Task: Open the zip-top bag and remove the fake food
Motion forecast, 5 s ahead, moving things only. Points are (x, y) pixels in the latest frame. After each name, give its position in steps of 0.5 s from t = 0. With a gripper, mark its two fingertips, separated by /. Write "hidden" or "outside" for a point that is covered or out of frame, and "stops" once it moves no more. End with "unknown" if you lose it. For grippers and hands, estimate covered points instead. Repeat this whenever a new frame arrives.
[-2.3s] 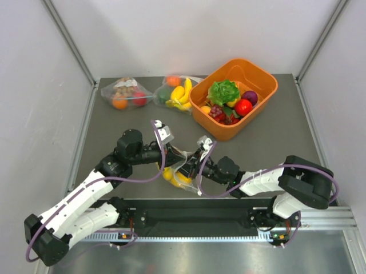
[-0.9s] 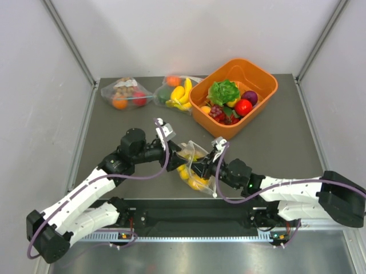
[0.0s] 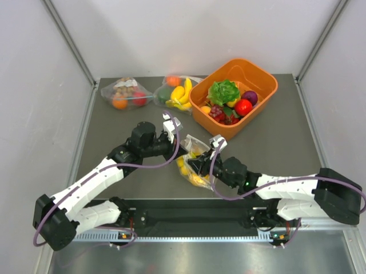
yellow banana bunch: (189, 163) (189, 163) (189, 163) (188, 164) (191, 163) (193, 161) (195, 159) (195, 158) (199, 153) (212, 133) (228, 103)
robot's left gripper: (187, 152)/(187, 152) (187, 154)/(187, 154) (187, 155)/(187, 155) (187, 156)/(187, 156) (187, 155)/(187, 155) (181, 149)/(181, 149) (180, 150)/(180, 150) stops
robot's right gripper: (187, 160)/(190, 157) (188, 160)/(198, 154) (195, 160)/(204, 155) (191, 162)/(197, 158) (191, 159)/(192, 159) (204, 155)/(204, 155) (203, 155)/(203, 155) (209, 151)/(209, 151) (212, 149)/(212, 149) (228, 132)/(228, 131) (241, 94)/(241, 94)

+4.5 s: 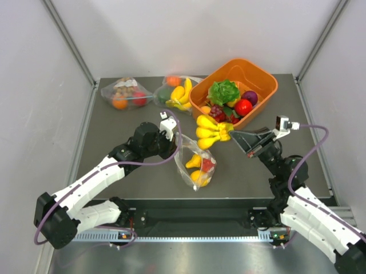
yellow banana bunch: (213, 131) (229, 100) (244, 92) (253, 93) (257, 92) stops
yellow lemon: (199, 178) (199, 178) (199, 178) (197, 177) (196, 177) (196, 176) (195, 176) (195, 174) (192, 171) stops
red-orange fruit: (208, 165) (208, 165) (207, 165) (206, 166) (205, 166) (204, 166) (204, 166) (203, 162) (197, 157) (194, 157) hidden
yellow pear: (194, 162) (194, 162) (194, 161) (193, 161) (192, 161) (192, 160) (191, 160) (189, 158) (184, 159) stops
robot's right gripper: (229, 129)/(229, 129) (242, 92)/(242, 92) (246, 76)/(246, 76) (247, 70)/(266, 72) (251, 87)/(273, 84) (207, 142)/(221, 131) (183, 171)/(194, 158) (187, 160)/(202, 153) (192, 159)/(206, 153) (189, 158)/(200, 152) (183, 163)/(193, 157)

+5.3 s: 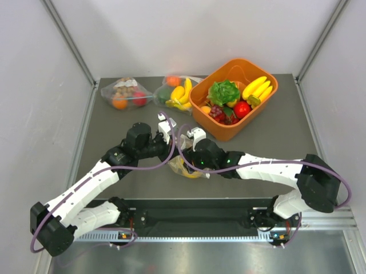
yellow lemon: (192, 171) (191, 170) (190, 167) (196, 163) (209, 160) (224, 126) (228, 107) (231, 108) stops
red-orange fruit: hidden hidden (195, 153) (197, 155) (196, 164) stops
yellow pear: (182, 160) (181, 159) (183, 152) (188, 150) (188, 156) stops
robot's right gripper: (184, 165)/(195, 159) (183, 173)/(197, 167) (180, 170)/(193, 165) (195, 167)/(207, 164) (207, 167)/(217, 163) (219, 136)/(232, 132) (225, 114)/(238, 113) (223, 114)/(242, 112) (227, 116)/(246, 110) (194, 167)/(206, 158) (186, 163)/(198, 157)

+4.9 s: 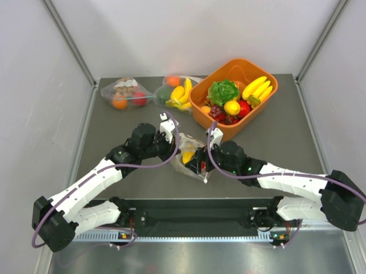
red-orange fruit: (198, 164) (198, 162) (195, 161) hidden hidden (203, 158) (219, 143) (238, 91) (235, 72) (239, 85) (242, 88)
robot's right gripper: (186, 164)/(197, 158) (187, 157)/(201, 153) (187, 161)/(201, 154) (188, 164)/(198, 159) (189, 166)/(198, 161) (200, 160)/(209, 156) (215, 148)/(224, 143) (235, 91)/(247, 90) (230, 65)/(241, 65) (230, 63)/(247, 64) (230, 79)/(249, 77)

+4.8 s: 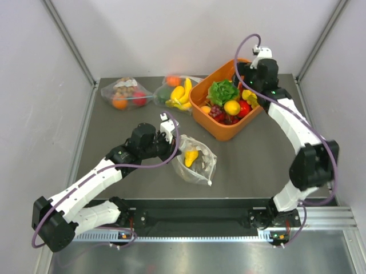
clear zip-top bag with white dots: (194, 160) (194, 160) (194, 160) (193, 159) (189, 158) (185, 160) (186, 160) (186, 160) (186, 158) (187, 157) (188, 156)
yellow pear: (191, 158) (191, 158) (190, 158) (187, 157) (180, 158) (171, 159) (171, 157) (172, 156) (176, 151) (181, 148) (184, 146)
robot's left gripper: (181, 152)/(181, 152) (181, 152)/(181, 152) (181, 152)/(181, 152) (181, 152)/(181, 152) (182, 154)/(182, 154) (186, 158)/(186, 158) (161, 137)/(178, 145) (156, 140)/(174, 144) (171, 150)/(171, 150) (175, 153)/(175, 153) (178, 153)/(178, 153)
robot's right gripper: (232, 78)/(249, 78) (211, 118)/(225, 111) (189, 158)/(198, 152) (186, 157)/(197, 153) (180, 157)/(191, 153) (174, 159)/(183, 155) (180, 162)/(190, 159) (180, 163)/(189, 160) (174, 161)/(183, 157) (171, 158)/(180, 155) (176, 156)/(185, 153)

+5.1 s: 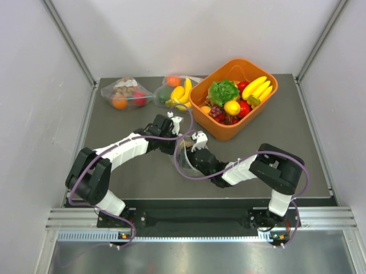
clear zip-top bag with white dots: (189, 156) (190, 158) (193, 160) (193, 159) (188, 158) (186, 156) (184, 153) (181, 152) stops
yellow pear: (184, 146) (184, 147) (184, 150) (184, 150) (189, 156) (196, 154) (205, 149) (214, 143) (222, 122) (209, 101) (203, 101)
robot's left gripper: (178, 153)/(178, 153) (179, 155)/(179, 155) (181, 160)/(181, 160) (182, 161)/(182, 161) (178, 158)/(178, 158) (173, 153)/(173, 153) (162, 149)/(162, 149) (146, 140)/(163, 140) (137, 131)/(156, 131) (136, 128)/(155, 129) (138, 128)/(157, 129)
robot's right gripper: (177, 155)/(186, 152) (184, 156)/(194, 154) (185, 156)/(195, 153) (186, 155)/(189, 154) (193, 158)/(193, 158) (202, 161)/(202, 161) (213, 159)/(214, 159) (222, 158)/(222, 158) (229, 132)/(229, 131) (216, 106)/(217, 106) (207, 103)/(214, 102)

